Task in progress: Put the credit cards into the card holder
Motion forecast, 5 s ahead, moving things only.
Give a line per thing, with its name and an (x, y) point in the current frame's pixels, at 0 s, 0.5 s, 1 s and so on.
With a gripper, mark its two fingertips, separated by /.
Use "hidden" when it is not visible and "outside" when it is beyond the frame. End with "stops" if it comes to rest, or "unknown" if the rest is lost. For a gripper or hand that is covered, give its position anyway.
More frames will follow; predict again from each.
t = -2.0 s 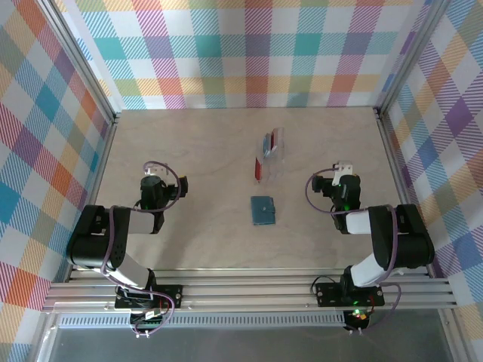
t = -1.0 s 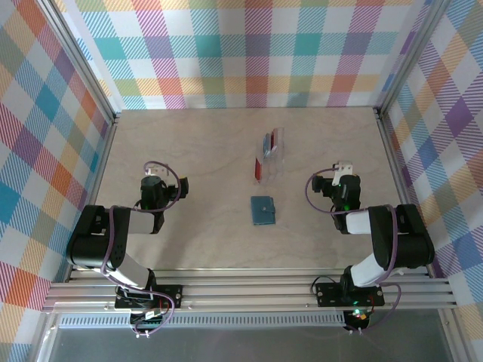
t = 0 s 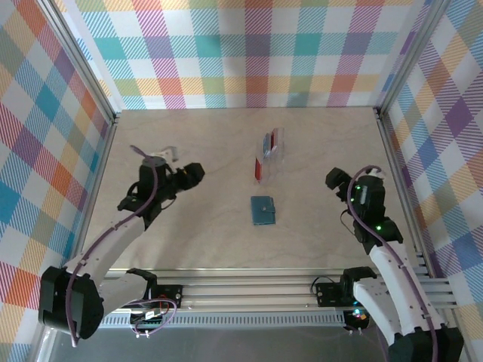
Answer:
robot's left gripper: (190, 172)/(202, 168) (248, 197)/(248, 197) (255, 199)/(256, 199) (253, 202)/(253, 202) (253, 202)/(253, 202) (251, 202)/(252, 202) (248, 205)/(249, 205) (251, 208)/(251, 208) stops
robot's right gripper: (335, 172)/(356, 188) (288, 205)/(295, 206) (268, 205)/(274, 205) (258, 209)/(267, 208) (258, 209)/(267, 207) (264, 205)/(264, 205) (280, 211)/(280, 211) (289, 211)/(299, 212) (261, 207)/(267, 206) (261, 210)/(268, 210) (258, 212)/(266, 212)

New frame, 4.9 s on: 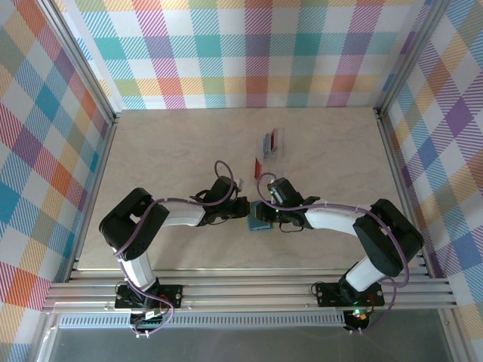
robot's left gripper: (249, 210)/(249, 210) (248, 210)/(249, 210) (249, 210)/(249, 210) (249, 210)/(249, 210) (249, 210)/(249, 210) (249, 210)/(249, 210) (247, 215)/(249, 215) (232, 221)/(235, 221) (224, 221)/(228, 220) (226, 212)/(229, 212) (244, 210)/(244, 210)
robot's right gripper: (259, 212)/(267, 212) (259, 213)/(263, 213) (254, 210)/(259, 209) (254, 212)/(263, 211) (255, 212)/(263, 210) (252, 212)/(257, 211) (261, 210)/(262, 210) (259, 210)/(261, 209) (241, 223)/(252, 218) (240, 223)/(254, 220) (246, 219)/(254, 219)

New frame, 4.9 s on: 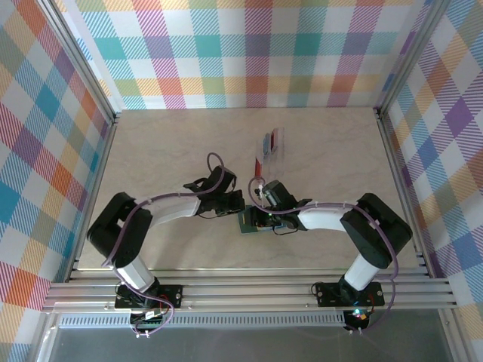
robot's right gripper: (245, 219)/(253, 219) (248, 218)/(258, 218) (258, 214)/(270, 212) (264, 214)/(277, 212) (261, 214)/(269, 213) (254, 223)/(266, 221) (256, 228)/(270, 227) (252, 229)/(266, 230) (258, 236)/(273, 237) (258, 229)/(273, 230) (263, 227)/(280, 226)

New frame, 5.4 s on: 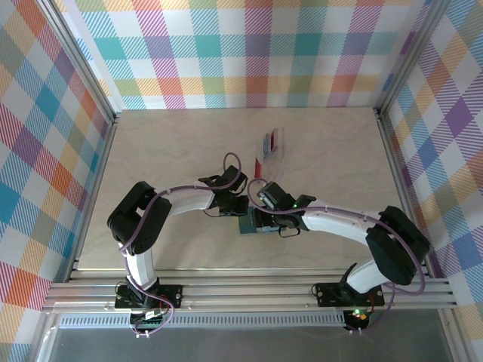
robot's right gripper: (257, 218)/(275, 215) (257, 217)/(275, 214) (259, 217)/(277, 214) (256, 217)/(274, 214) (250, 222)/(267, 221) (252, 227)/(269, 227) (251, 223)/(267, 222) (245, 219)/(259, 218) (236, 221)/(250, 220) stops

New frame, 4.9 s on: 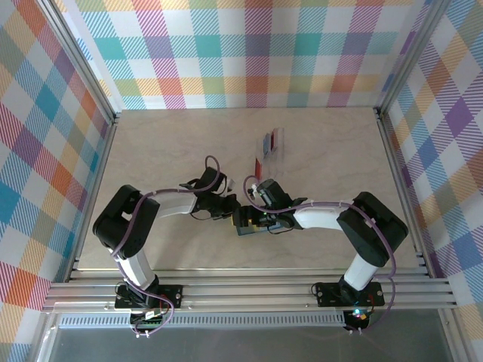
robot's right gripper: (233, 221)/(249, 220) (239, 209)/(259, 207) (244, 171)/(260, 170) (243, 167)/(254, 166) (246, 174)/(257, 173) (244, 173)/(255, 172) (246, 173)/(255, 172) (246, 170)/(253, 170) (246, 170)/(258, 169) (244, 172)/(256, 171) (244, 171)/(253, 170)

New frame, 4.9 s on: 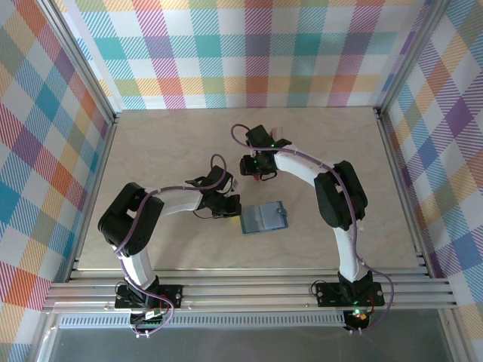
robot's right gripper: (244, 171)/(254, 170) (244, 171)/(252, 171) (245, 172)/(252, 172) (250, 169)/(253, 169) (250, 172)/(255, 171) (252, 172)/(254, 172) (251, 173)/(255, 172) (249, 171)/(255, 170) (248, 172)/(254, 171) (254, 172)/(255, 172) (256, 167)/(256, 167)

